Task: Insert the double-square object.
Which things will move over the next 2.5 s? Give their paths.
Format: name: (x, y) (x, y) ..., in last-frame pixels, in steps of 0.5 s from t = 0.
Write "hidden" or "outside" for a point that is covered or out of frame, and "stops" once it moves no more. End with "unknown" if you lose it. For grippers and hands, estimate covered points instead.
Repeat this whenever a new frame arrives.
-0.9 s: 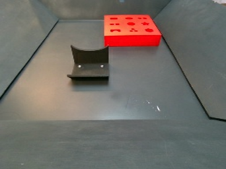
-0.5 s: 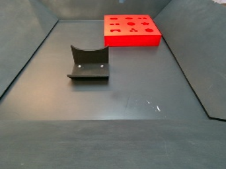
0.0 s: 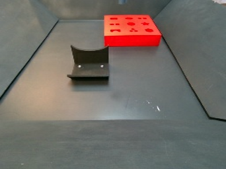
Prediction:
blue-gray double-square peg: (122, 1) (122, 2) (122, 4) (119, 6) (116, 8) (114, 10)

